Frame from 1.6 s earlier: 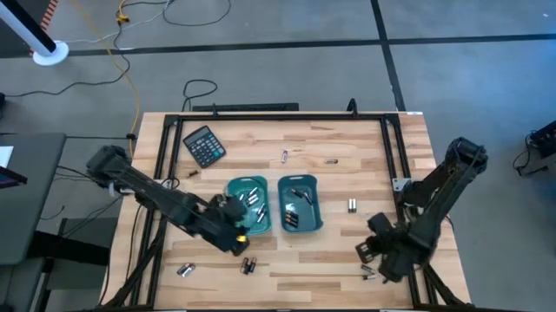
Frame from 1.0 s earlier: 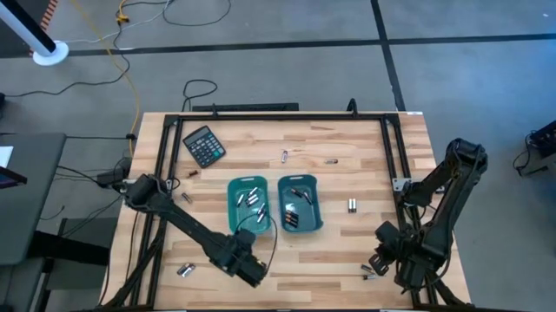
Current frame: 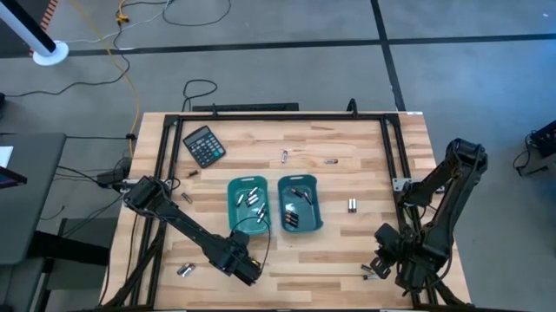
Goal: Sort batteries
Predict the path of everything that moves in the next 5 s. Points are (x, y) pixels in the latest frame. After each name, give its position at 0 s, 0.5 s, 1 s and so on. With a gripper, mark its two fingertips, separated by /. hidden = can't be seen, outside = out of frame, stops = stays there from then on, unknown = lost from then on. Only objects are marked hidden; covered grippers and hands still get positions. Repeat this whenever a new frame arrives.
robot's left gripper: (231, 258)/(240, 263) (233, 262)/(235, 263) (227, 259)/(229, 260) (271, 206)/(272, 208) (294, 204)/(295, 206) (291, 207)/(292, 213) (294, 197)/(294, 205) (257, 180)/(257, 189) (221, 182)/(223, 188) (215, 175)/(218, 180) (212, 165)/(216, 168)
robot's right gripper: (375, 252)/(379, 247) (376, 250)/(380, 245) (376, 250)/(380, 245) (371, 250)/(375, 245) (361, 247)/(366, 243) (357, 243)/(363, 240) (357, 242)/(363, 241) (341, 228)/(347, 228) (313, 189)/(318, 187) (326, 151)/(331, 148) (328, 158)/(331, 153)

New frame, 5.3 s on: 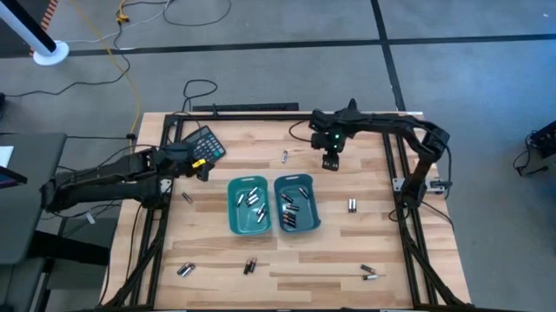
robot's left gripper: (210, 162)/(215, 164) (210, 161)/(215, 163) (210, 161)/(215, 163) (210, 162)/(215, 164) (212, 165)/(216, 168) (210, 166)/(214, 170) (202, 167)/(207, 171) (201, 167)/(206, 171) (202, 168)/(206, 172) (205, 163)/(209, 168) (199, 169)/(202, 175)
robot's right gripper: (327, 164)/(328, 154) (332, 169)/(332, 159) (332, 164)/(332, 163) (334, 154)/(334, 154) (296, 152)/(296, 152) (248, 186)/(249, 186) (255, 204)/(255, 203) (255, 205)/(256, 200) (250, 198)/(253, 191) (274, 177)/(277, 170) (302, 191)/(306, 186)

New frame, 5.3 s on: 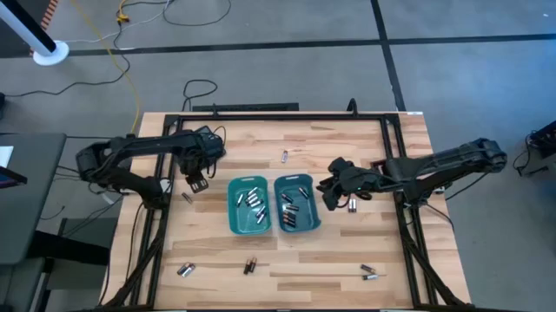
robot's left gripper: (190, 174)/(193, 180) (192, 172)/(194, 177) (195, 175)/(197, 180) (200, 175)/(201, 177) (217, 162)/(219, 164) (282, 165)/(283, 167) (303, 193)/(304, 194) (299, 195)/(301, 199) (302, 189)/(304, 193) (271, 180)/(273, 184) (230, 184)/(233, 188)
robot's right gripper: (316, 188)/(319, 184) (329, 184)/(332, 180) (329, 188)/(332, 183) (338, 188)/(341, 183) (351, 191)/(354, 187) (354, 198)/(356, 194) (352, 199)/(354, 195) (352, 200)/(354, 196) (352, 200)/(354, 196) (353, 200)/(354, 196) (351, 191)/(353, 188)

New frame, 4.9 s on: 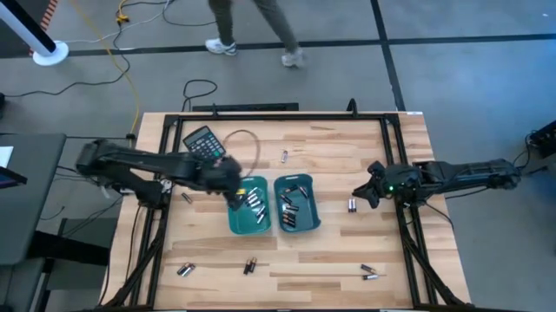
robot's left gripper: (237, 183)/(240, 187) (215, 198)/(218, 201) (207, 211)/(210, 214) (205, 215)/(207, 219) (201, 217)/(203, 221) (194, 226)/(196, 229) (192, 234)/(194, 238) (192, 238)/(193, 241) (192, 238)/(193, 241) (191, 237)/(193, 241) (188, 229)/(193, 236)
robot's right gripper: (351, 194)/(353, 191) (356, 187)/(361, 185) (355, 201)/(361, 200) (354, 204)/(360, 203) (361, 201)/(362, 201) (343, 181)/(344, 180) (262, 185)/(262, 185) (251, 208)/(252, 207) (251, 212)/(253, 208) (252, 210)/(257, 202) (268, 202)/(272, 193)

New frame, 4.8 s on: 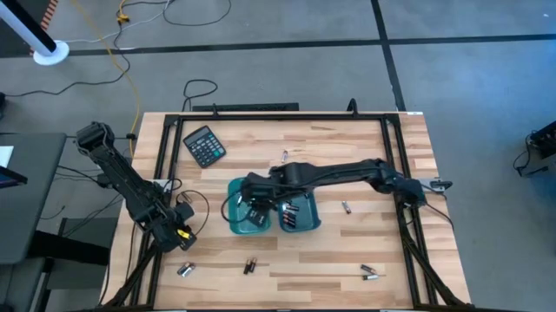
robot's left gripper: (188, 231)/(191, 235) (189, 231)/(194, 237) (186, 241)/(191, 246) (183, 257)/(188, 263) (177, 259)/(181, 266) (181, 264)/(186, 271) (181, 265)/(186, 271) (178, 270)/(183, 277) (178, 269)/(183, 275) (176, 256)/(177, 258) (205, 219)/(206, 220)
robot's right gripper: (255, 205)/(259, 197) (294, 205)/(298, 197) (325, 227)/(331, 222) (332, 247)/(337, 242) (341, 261)/(346, 255) (341, 262)/(346, 256) (341, 262)/(346, 256) (342, 261)/(347, 255) (343, 262)/(348, 255) (345, 264)/(349, 257) (350, 261)/(355, 255)

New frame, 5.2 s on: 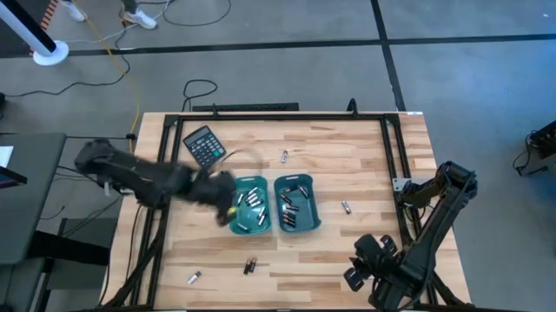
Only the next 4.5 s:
robot's left gripper: (231, 196)/(232, 198) (293, 188)/(294, 189) (293, 199)/(293, 200) (298, 191)/(299, 199) (295, 200)/(295, 210) (259, 220)/(262, 230) (244, 236)/(248, 245) (242, 237)/(247, 247) (230, 234)/(235, 243) (228, 231)/(232, 241)
robot's right gripper: (350, 258)/(356, 252) (349, 257)/(355, 253) (349, 256)/(355, 253) (354, 258)/(361, 254) (358, 262)/(364, 257) (365, 270)/(369, 264) (365, 272)/(368, 265) (369, 264)/(371, 260) (364, 253)/(364, 253) (343, 213)/(344, 212)

